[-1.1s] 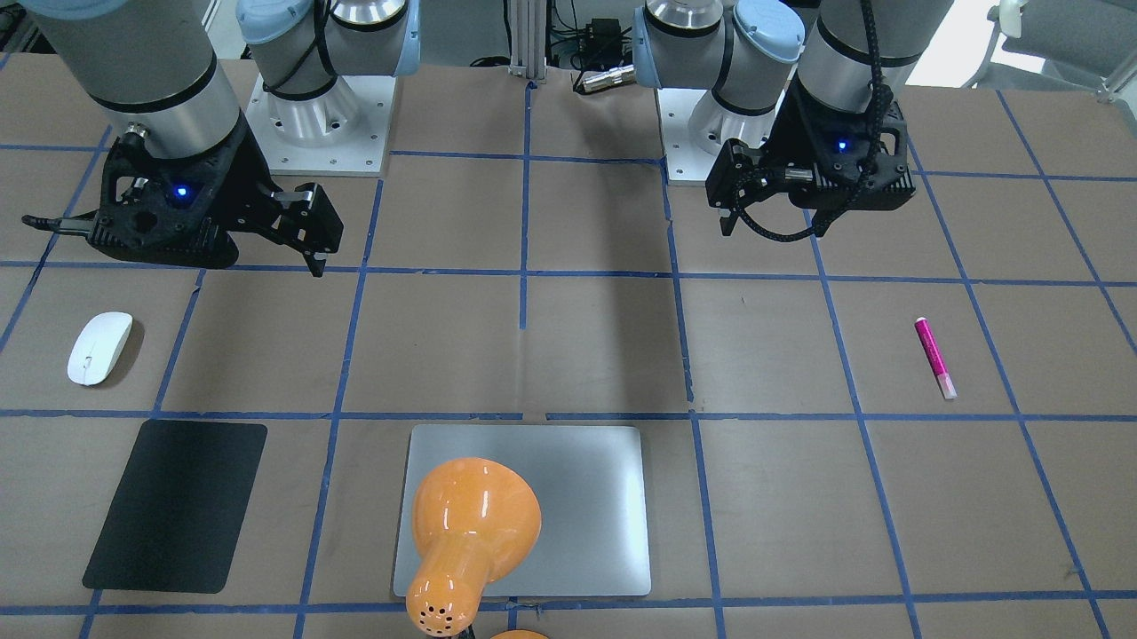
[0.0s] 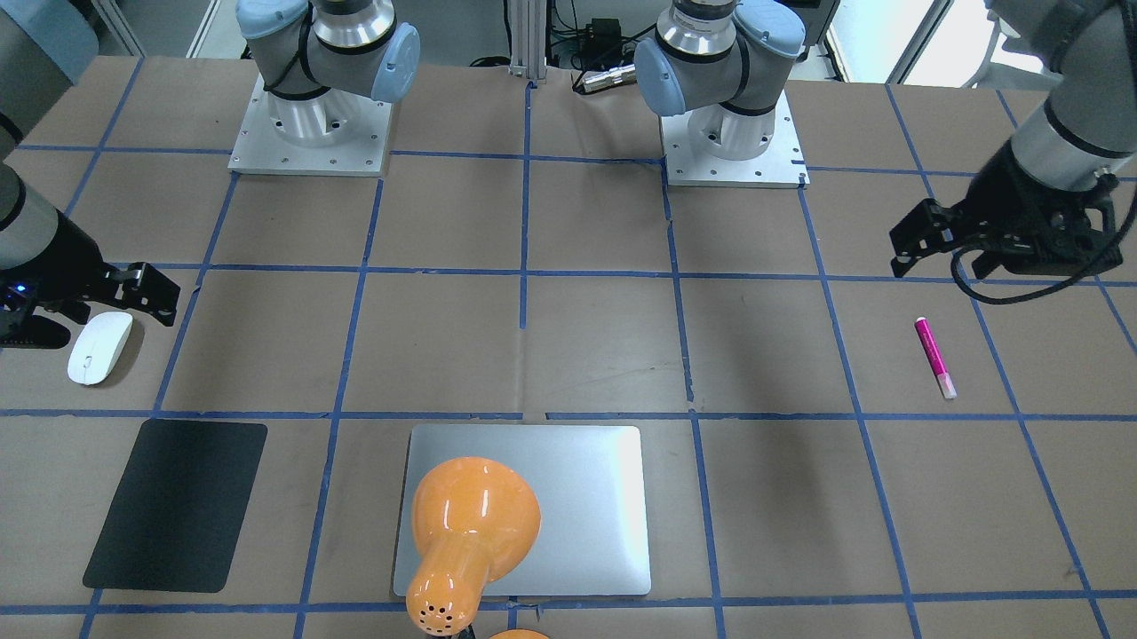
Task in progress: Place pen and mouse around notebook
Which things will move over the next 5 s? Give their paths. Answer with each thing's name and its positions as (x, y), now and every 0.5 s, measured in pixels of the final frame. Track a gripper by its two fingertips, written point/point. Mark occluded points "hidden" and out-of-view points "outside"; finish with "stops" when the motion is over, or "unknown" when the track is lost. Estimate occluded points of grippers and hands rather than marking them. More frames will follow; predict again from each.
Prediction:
white computer mouse: (99, 348) (99, 348) (99, 348) (99, 348) (99, 348) (101, 352) (109, 382) (138, 445) (167, 508) stops
pink pen: (935, 357) (935, 357) (935, 357) (935, 357) (935, 357) (934, 355) (920, 343) (817, 346) (715, 349) (609, 343) (536, 339)
robot's left gripper: (966, 273)/(892, 272) (1000, 338)/(938, 336) (965, 363)/(910, 362) (955, 365)/(904, 365) (937, 364)/(916, 365) (939, 361)/(929, 361) (927, 349)/(919, 352) (849, 351)/(841, 357) (725, 349)/(719, 358) (593, 338)/(590, 348) (537, 337)/(535, 346)
robot's right gripper: (173, 318)/(93, 316) (133, 358)/(63, 356) (127, 358)/(61, 355) (133, 347)/(67, 345) (135, 348)/(72, 347) (122, 352)/(79, 350) (142, 392)/(95, 389) (174, 498)/(125, 496) (192, 511)/(142, 508) (198, 497)/(124, 492) (220, 391)/(133, 391)

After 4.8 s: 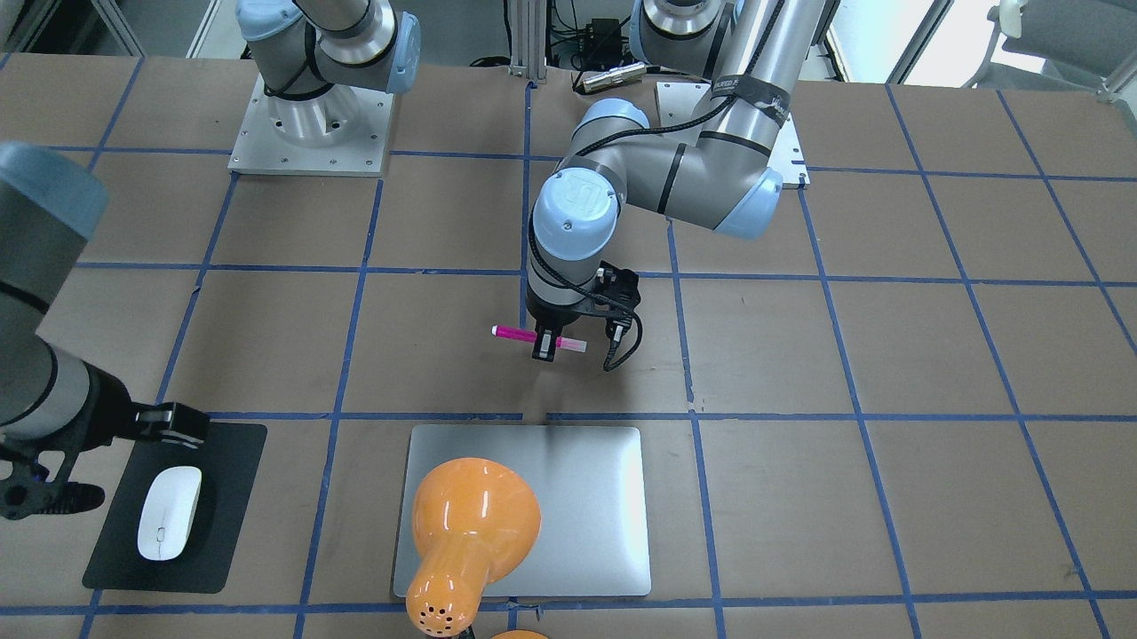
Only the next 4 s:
robot's left gripper: (549, 336)/(547, 346) (529, 338)/(527, 348) (534, 323)/(525, 360) (593, 287)/(551, 330) (737, 237)/(667, 256) (824, 229)/(741, 234) (821, 243)/(736, 239) (818, 239)/(732, 233) (825, 233)/(740, 228)
robot's right gripper: (200, 437)/(118, 435) (280, 286)/(187, 288) (302, 261)/(207, 261) (316, 314)/(220, 313) (323, 303)/(228, 302) stops

